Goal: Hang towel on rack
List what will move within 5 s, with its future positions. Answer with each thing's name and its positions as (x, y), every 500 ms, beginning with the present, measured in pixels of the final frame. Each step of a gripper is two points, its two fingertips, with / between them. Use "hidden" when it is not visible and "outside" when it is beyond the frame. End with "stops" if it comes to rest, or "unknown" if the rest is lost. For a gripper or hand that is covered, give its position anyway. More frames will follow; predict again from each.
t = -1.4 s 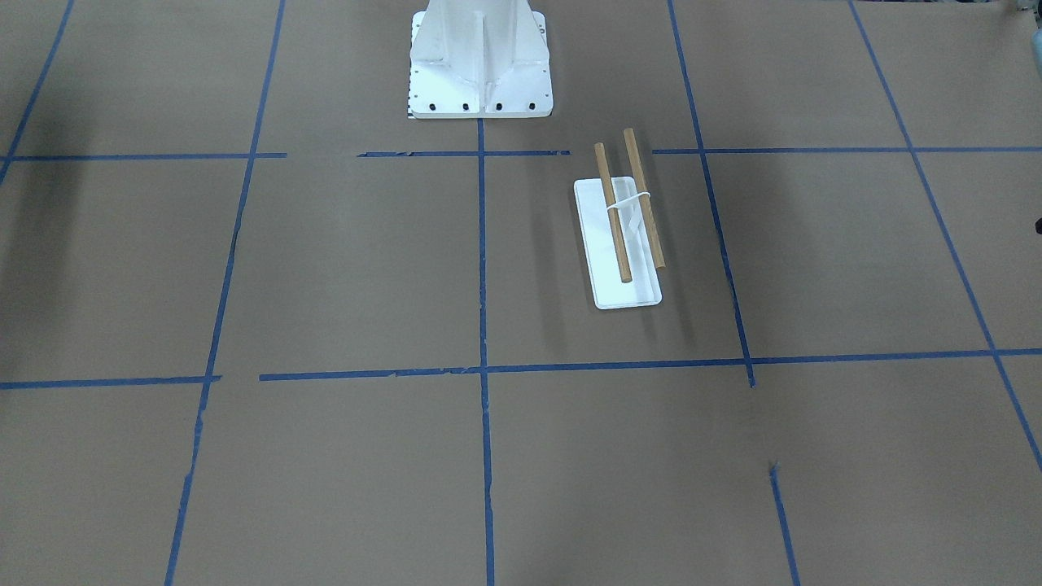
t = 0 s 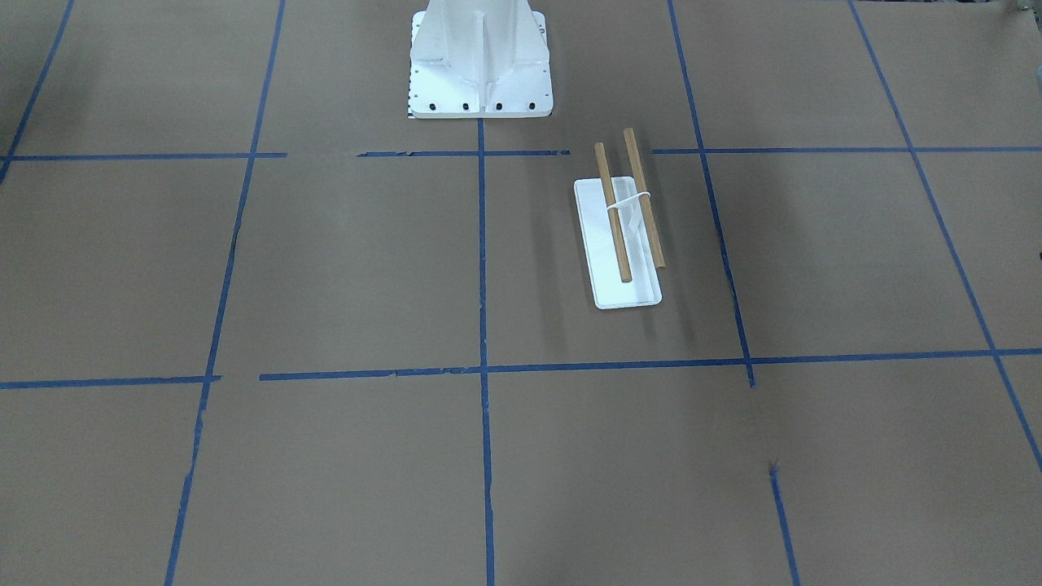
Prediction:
purple towel: hidden hidden hidden hidden hidden hidden (15, 299) (167, 284) (319, 268) (395, 249) (451, 229)
robot's left gripper: outside outside outside outside outside outside outside/(969, 268) (847, 305)/(783, 280) (686, 279)/(631, 276) (613, 260)/(576, 266) (540, 236)/(504, 245)
robot's right gripper: outside outside outside outside outside outside outside (154, 224)/(153, 225) (356, 173)/(355, 174) (443, 137)/(442, 138) (458, 128)/(457, 129)

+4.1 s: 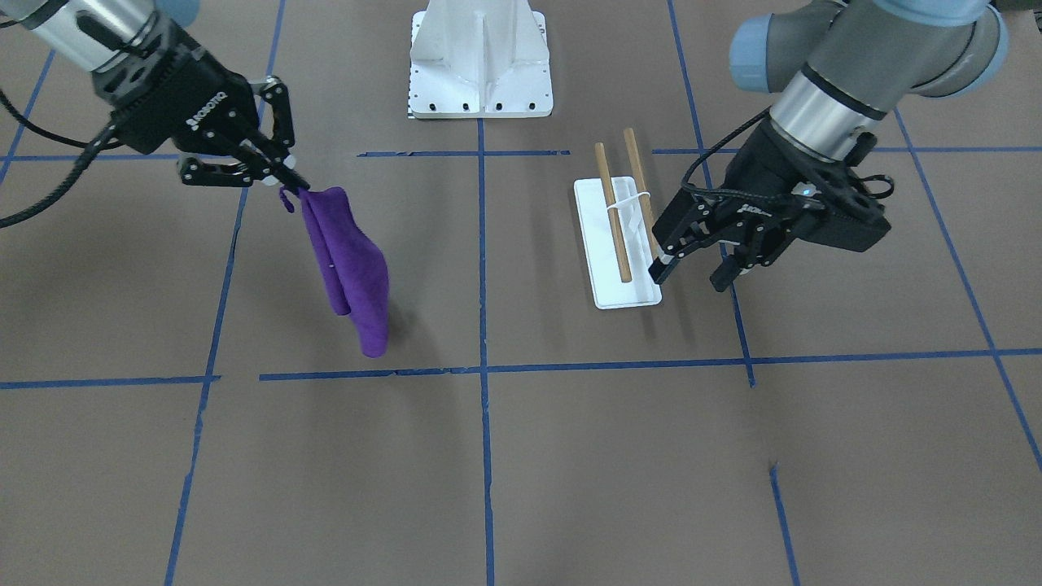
purple towel: (350, 265) (406, 245) (462, 225) (476, 218) (475, 217) (478, 219) (523, 220) (573, 221) (620, 221) (639, 221) (642, 223)
robot's left gripper: (670, 275)/(619, 275) (599, 254)/(562, 262) (532, 233)/(497, 242) (516, 225)/(483, 233) (497, 226)/(496, 227) (497, 224)/(496, 224) (524, 220)/(523, 220) (607, 201)/(606, 201) (695, 210)/(695, 210) (719, 219)/(718, 218) (756, 229)/(715, 221)
robot's right gripper: (386, 162)/(385, 164) (446, 135)/(446, 136) (460, 126)/(460, 128) (464, 124)/(463, 125) (462, 121)/(461, 122) (463, 114)/(461, 117) (441, 104)/(404, 152) (323, 191)/(261, 232) (137, 245)/(66, 288) (74, 245)/outside (20, 235)/outside

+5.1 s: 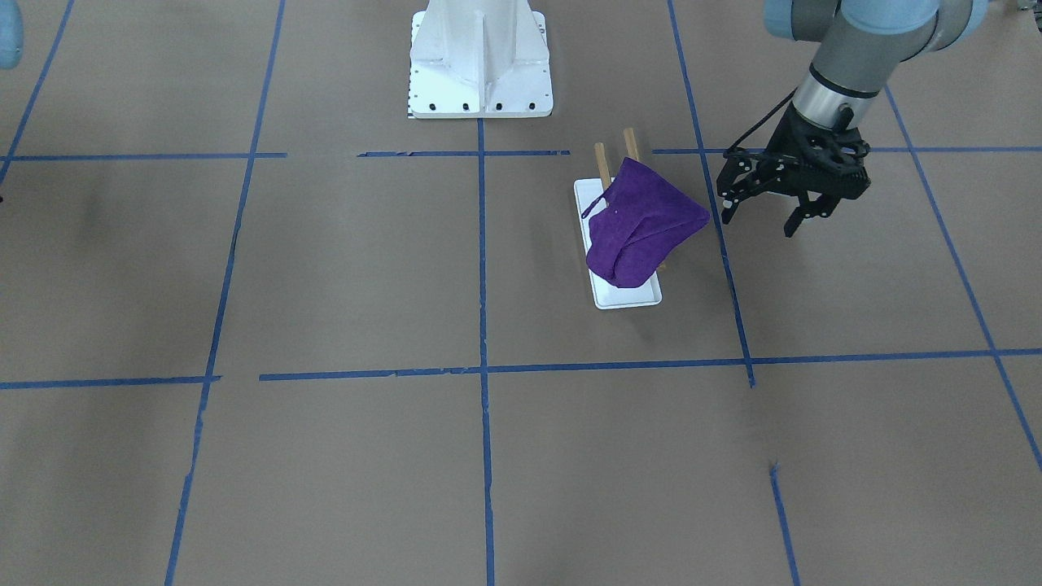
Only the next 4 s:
robot's left gripper: (777, 233)/(727, 222) (971, 244)/(904, 231) outside outside outside outside outside outside outside

